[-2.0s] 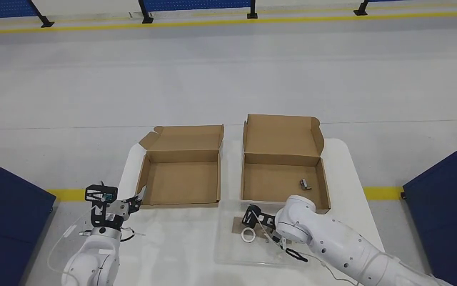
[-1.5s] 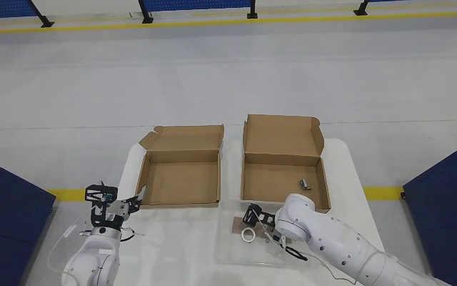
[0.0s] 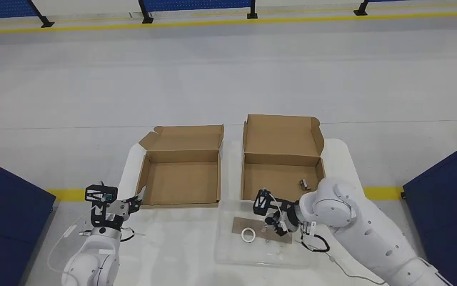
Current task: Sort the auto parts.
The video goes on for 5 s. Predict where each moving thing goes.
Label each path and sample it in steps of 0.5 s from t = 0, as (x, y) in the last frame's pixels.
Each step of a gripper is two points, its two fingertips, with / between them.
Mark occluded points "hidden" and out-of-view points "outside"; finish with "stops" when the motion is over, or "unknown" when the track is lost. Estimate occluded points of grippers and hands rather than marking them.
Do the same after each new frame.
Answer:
small silver nut: hidden (261, 233) (261, 229) (261, 226) (259, 225) (264, 233) (276, 226) (310, 208) (335, 195) (359, 183) (347, 187)
robot's right gripper: (268, 228)/(268, 227) (262, 237)/(262, 236) (262, 229)/(263, 229) (262, 228)/(261, 228) (260, 226)/(260, 226) (268, 238)/(267, 237) (273, 234)/(271, 233) (318, 213)/(315, 213) (334, 206)/(331, 206) (365, 191)/(362, 191) (349, 194)/(346, 194)

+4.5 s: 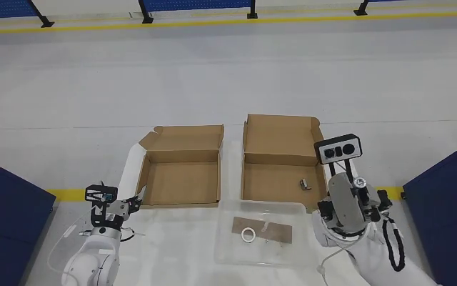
small silver nut: (359, 183) (347, 187) (330, 194) (368, 190) (389, 191) (370, 199) (362, 202) (366, 199) (368, 222) (363, 221) (357, 214)
robot's right gripper: (365, 191)/(362, 191) (349, 194)/(346, 194) (336, 202)/(333, 202) (374, 199)/(371, 200) (407, 196)/(404, 197) (376, 207)/(373, 208) (369, 211)/(367, 212) (371, 208)/(368, 209) (373, 228)/(370, 229) (369, 240)/(366, 240) (356, 217)/(353, 218)

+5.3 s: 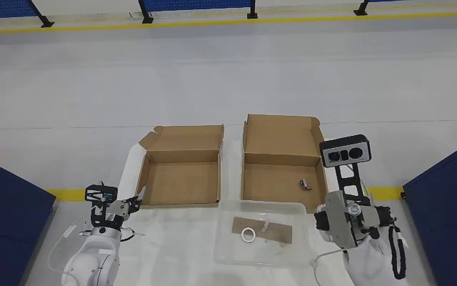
small silver nut: (353, 209) (362, 213) (367, 215) (363, 221) (355, 225) (350, 217) (351, 214) (333, 211) (302, 212) (295, 192) (290, 179)
robot's right gripper: (359, 218)/(356, 218) (366, 219)/(362, 220) (373, 224)/(370, 224) (373, 224)/(369, 224) (361, 236)/(358, 236) (352, 224)/(349, 224) (360, 221)/(357, 221) (340, 213)/(338, 213) (303, 217)/(303, 216) (293, 196)/(294, 196) (288, 180)/(289, 179)

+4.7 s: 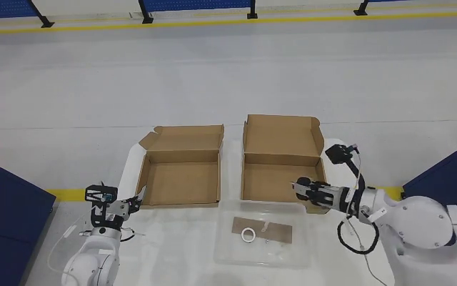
small silver nut: (293, 184) (288, 177) (290, 169) hidden hidden hidden hidden hidden hidden (286, 179) hidden
robot's right gripper: (292, 187)/(293, 186) (288, 180)/(289, 180) (291, 169)/(292, 169) (285, 170)/(286, 170) (286, 170)/(287, 170) (282, 172)/(283, 172) (283, 178)/(284, 178) (284, 181)/(285, 181) (278, 178)/(289, 181) (267, 167)/(298, 174) (266, 167)/(301, 175)

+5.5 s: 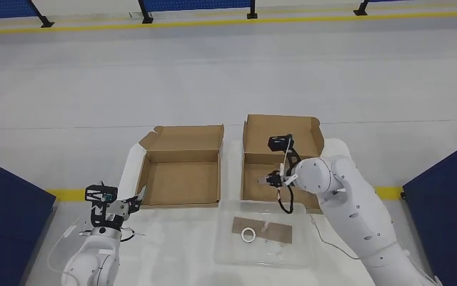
robot's right gripper: (257, 180)/(294, 175) (253, 192)/(289, 180) (251, 215)/(283, 191) (249, 229)/(278, 201) (249, 235)/(276, 206) (251, 245)/(276, 214) (251, 246)/(276, 215) (254, 251)/(279, 220) (253, 253)/(277, 221) (258, 247)/(270, 229) (262, 246)/(270, 233)

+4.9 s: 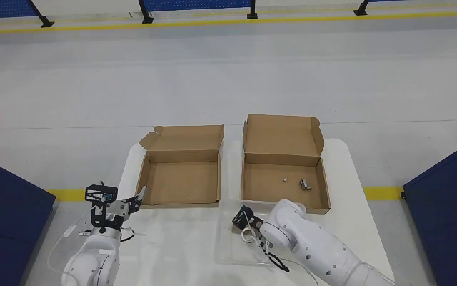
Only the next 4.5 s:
small metal fastener: hidden hidden hidden hidden hidden hidden (258, 228) (256, 230) (258, 219) (259, 219)
robot's right gripper: (261, 247)/(271, 233) (264, 245)/(269, 238) (267, 236)/(268, 235) (267, 233)/(267, 232) (261, 230)/(262, 230) (262, 232)/(262, 232) (258, 229)/(258, 229) (256, 231)/(257, 231) (260, 220)/(260, 220) (261, 220)/(260, 220)

